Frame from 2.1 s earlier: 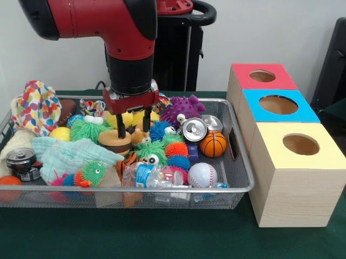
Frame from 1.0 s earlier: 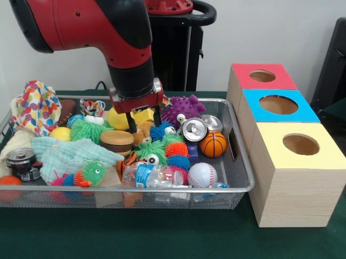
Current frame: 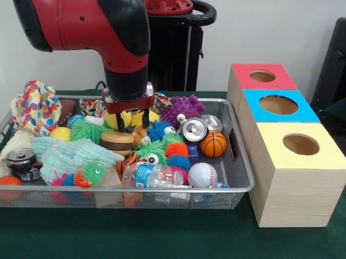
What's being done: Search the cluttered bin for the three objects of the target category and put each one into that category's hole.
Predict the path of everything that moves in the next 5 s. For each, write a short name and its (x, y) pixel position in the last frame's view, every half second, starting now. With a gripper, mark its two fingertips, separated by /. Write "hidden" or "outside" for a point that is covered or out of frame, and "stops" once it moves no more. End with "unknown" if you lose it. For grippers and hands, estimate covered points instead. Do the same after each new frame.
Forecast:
brown plush monkey: (140, 134) (140, 135) (140, 135) (141, 134) (141, 133) (142, 133) (143, 133) (144, 134) (144, 134) (145, 133) (151, 124)
blue spiky puffer ball: (160, 132) (160, 132) (160, 132) (160, 132) (161, 132) (161, 132) (162, 133) (163, 133) (163, 133) (163, 132) (165, 125)
yellow smiley ball: (118, 118) (118, 118) (117, 118) (118, 118) (120, 118) (121, 119) (121, 120) (122, 120) (122, 120) stops
toy hamburger: (117, 144) (118, 145) (117, 144) (118, 144) (118, 144) (118, 144) (120, 144) (121, 145) (124, 146) stops
gripper: (141, 126)/(124, 130) (143, 128)/(125, 131) (141, 128)/(123, 131) (143, 127)/(125, 131) (148, 125)/(130, 129) (150, 128)/(132, 132) (156, 138)/(139, 142) (156, 140)/(141, 143) (148, 142)/(148, 142) (149, 141)/(148, 141) (151, 123)/(151, 123)

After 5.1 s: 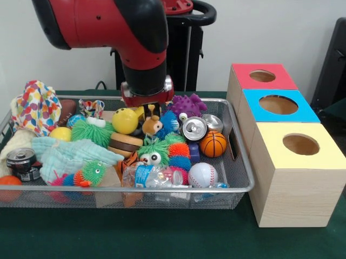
brown plush monkey: (151, 122) (153, 112) (148, 105) (143, 98) (142, 94) (140, 93) (139, 94) (139, 94) (139, 94) (139, 101) (134, 125)
blue spiky puffer ball: (165, 125) (162, 121) (159, 114) (156, 107) (154, 102) (153, 102) (153, 103) (152, 105) (152, 105) (152, 113) (152, 132)
black soda can: (194, 129) (195, 130) (195, 130) (195, 131) (196, 133) (196, 133) (196, 133) (196, 133) (196, 133) (196, 133) (198, 139)
gripper: (152, 120)/(152, 120) (154, 109)/(154, 109) (147, 105)/(147, 105) (142, 96)/(142, 96) (141, 91)/(141, 91) (140, 90)/(140, 90) (139, 91)/(139, 91) (138, 92)/(138, 92) (140, 92)/(139, 92) (139, 92)/(139, 92) (149, 91)/(128, 92)

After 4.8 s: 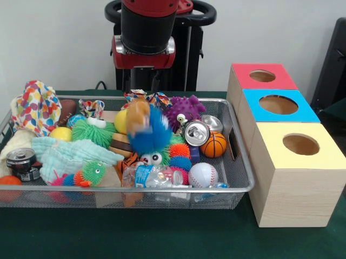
brown plush monkey: (138, 115) (124, 147) (124, 148) (124, 148) (124, 148) (124, 148) (124, 148) (124, 148) (124, 148) (125, 148) (128, 149)
blue spiky puffer ball: (150, 131) (156, 133) (158, 130) stops
yellow smiley ball: (127, 122) (135, 125) (141, 127) stops
black soda can: (196, 133) (204, 152) (207, 155) stops
gripper: (146, 91)/(131, 92) (148, 91)/(127, 92) (147, 91)/(125, 92) (140, 101)/(118, 102) (138, 119)/(115, 120) (141, 123)/(118, 125) (133, 130)/(110, 132) (129, 138)/(106, 141) (135, 139)/(114, 142) (145, 139)/(126, 143) (149, 143)/(130, 148)

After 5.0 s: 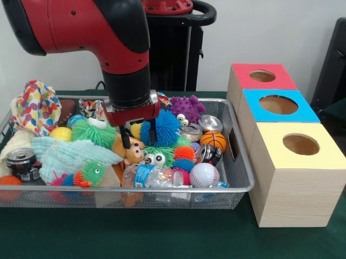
gripper: (149, 143)/(130, 148) (144, 144)/(125, 149) (140, 144)/(121, 149) (139, 143)/(120, 148) (147, 142)/(127, 147) (157, 143)/(137, 148) (157, 146)/(137, 152) (157, 151)/(138, 157) (158, 153)/(139, 160) stops

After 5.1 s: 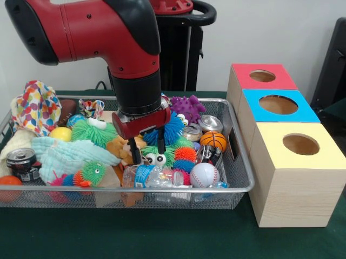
clear bottle with blue label: (151, 178) (151, 178) (151, 178) (150, 175) (148, 174) (147, 174) (146, 174) (145, 174) (144, 173) (147, 174) (149, 175)
gripper: (159, 154)/(141, 162) (160, 154)/(143, 162) (158, 155)/(141, 164) (155, 159)/(137, 168) (153, 160)/(136, 169) (151, 160)/(134, 169) (151, 160)/(134, 169) (150, 160)/(132, 169) (147, 160)/(129, 168) (145, 159)/(127, 168) (144, 158)/(126, 167)

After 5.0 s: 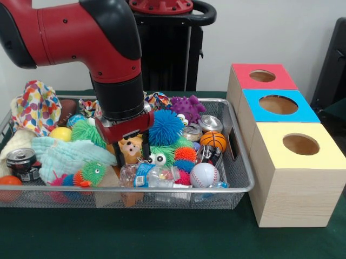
brown plush monkey: (125, 149) (125, 148) (125, 148) (123, 148) (122, 148) (123, 144) (122, 124) (119, 101) (116, 89) (121, 73) (126, 65)
gripper: (144, 158)/(126, 167) (142, 157)/(124, 165) (141, 156)/(124, 164) (136, 157)/(125, 162) (131, 158)/(129, 160) (131, 156)/(128, 157) (131, 127)/(129, 128) (126, 107)/(123, 108) (123, 97)/(120, 98) (128, 82)/(126, 83) (139, 68)/(137, 69)

